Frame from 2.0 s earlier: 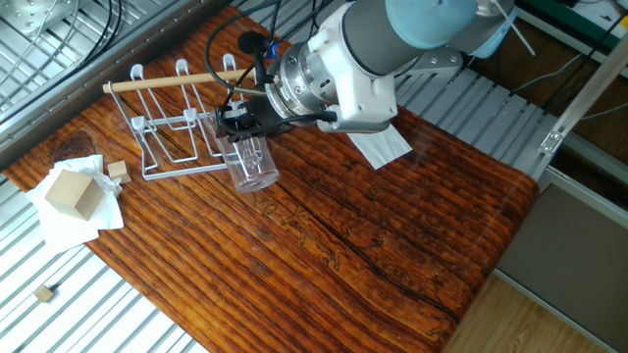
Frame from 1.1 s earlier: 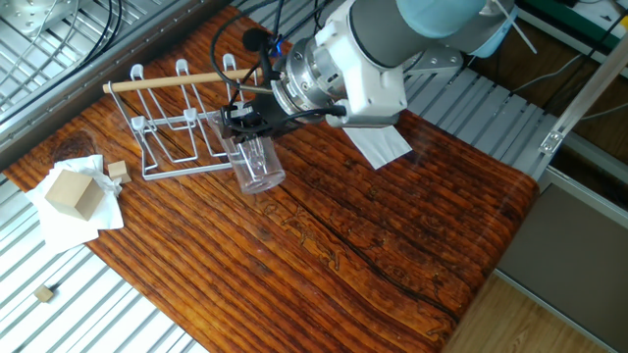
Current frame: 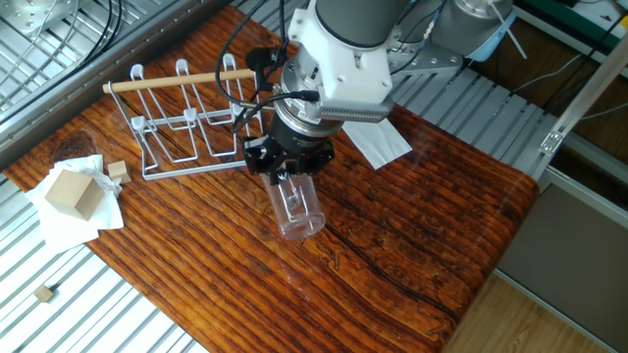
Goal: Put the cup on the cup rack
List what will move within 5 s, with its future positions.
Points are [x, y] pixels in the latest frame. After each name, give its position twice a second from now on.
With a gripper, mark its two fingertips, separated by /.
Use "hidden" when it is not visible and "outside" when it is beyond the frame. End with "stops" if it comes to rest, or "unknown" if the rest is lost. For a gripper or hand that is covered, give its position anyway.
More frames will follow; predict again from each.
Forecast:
clear glass mug: [292, 199] [295, 203] [299, 206] [303, 193] [302, 181] [300, 190] [298, 208] [297, 227] stops
gripper: [274, 178]/[274, 178] [274, 187]/[274, 187] [282, 187]/[281, 187] [285, 170]/[284, 170] [282, 149]/[281, 149] [277, 184]/[276, 184] [289, 205]/[288, 205] [292, 214]/[291, 214] [293, 217]/[292, 217] stops

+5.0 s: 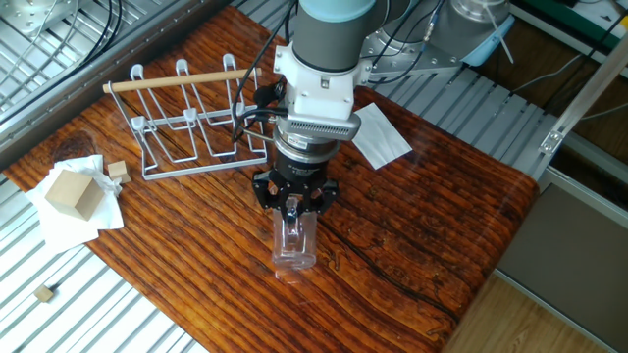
gripper: [294, 219]/[286, 218] [301, 219]/[278, 218] [305, 220]/[282, 219] [310, 220]/[286, 220] [314, 219]/[291, 219] [314, 216]/[291, 216] [316, 215]/[293, 215] [316, 215]/[293, 215] [316, 215]/[293, 215] [319, 212]/[296, 212] [321, 213]/[300, 212]

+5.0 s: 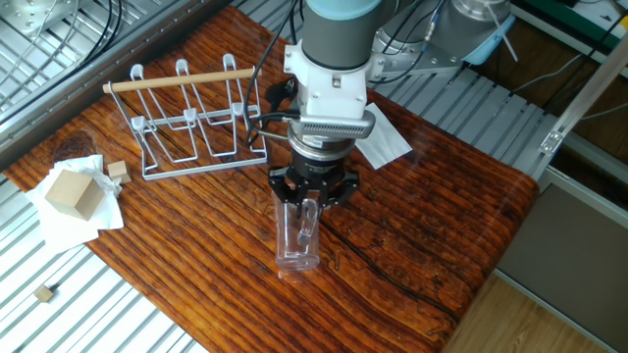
clear glass mug: [297, 229] [297, 229] [297, 228] [285, 227] [273, 226] [259, 223] [234, 213] [217, 202] [203, 198] [195, 204] [193, 207]
gripper: [321, 213]/[300, 212] [323, 214]/[302, 213] [313, 212]/[313, 212] [309, 211]/[309, 211] [300, 209]/[299, 209] [281, 205]/[280, 205] [257, 197]/[257, 197] [244, 185]/[243, 185] [227, 180]/[226, 179] [217, 182]/[217, 182] [220, 187]/[219, 186]

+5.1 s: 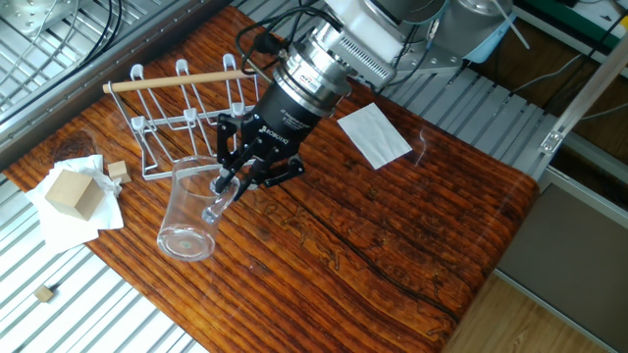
clear glass mug: [192, 208] [217, 199] [239, 194] [248, 192] [256, 189] [254, 188] [221, 193] [187, 197] [179, 194] [177, 187] [177, 179]
gripper: [221, 187]/[220, 187] [238, 184]/[237, 184] [264, 180]/[263, 180] [284, 177]/[283, 177] [297, 175]/[296, 175] [272, 175]/[271, 175] [240, 172]/[239, 172] [211, 178]/[211, 178] [196, 175]/[195, 175] [194, 171]/[194, 170] [198, 159]/[198, 159]

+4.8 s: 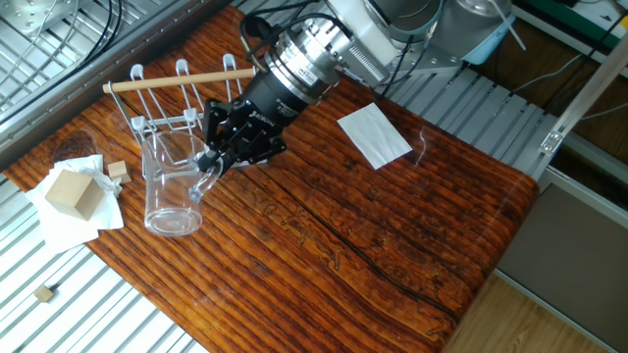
clear glass mug: [176, 183] [180, 172] [181, 174] [182, 185] [185, 192] [188, 194] [193, 193] [195, 192] [197, 193] [199, 194] [201, 196]
gripper: [197, 163]/[196, 162] [202, 152]/[201, 152] [201, 153]/[201, 153] [202, 160]/[201, 159] [211, 168]/[211, 167] [218, 170]/[217, 170] [225, 174]/[225, 173] [226, 173]/[225, 173] [226, 177]/[225, 177] stops

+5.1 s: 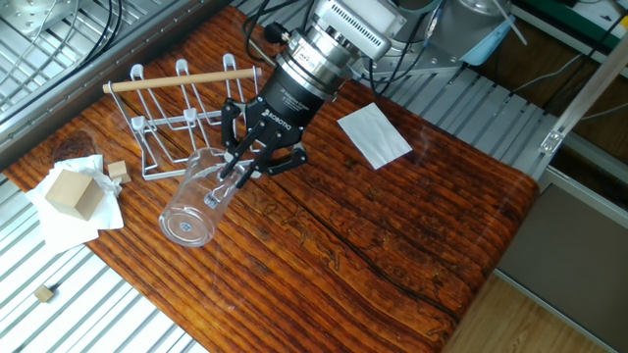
clear glass mug: [201, 196] [203, 183] [205, 169] [207, 148] [207, 139] [205, 136] [199, 139] [194, 138] [189, 136] stops
gripper: [231, 177]/[230, 177] [232, 174]/[232, 174] [232, 153]/[231, 153] [233, 128]/[232, 127] [233, 117]/[233, 117] [232, 114]/[231, 113] [225, 117]/[224, 117] [218, 117]/[218, 117] [213, 116]/[213, 115] stops

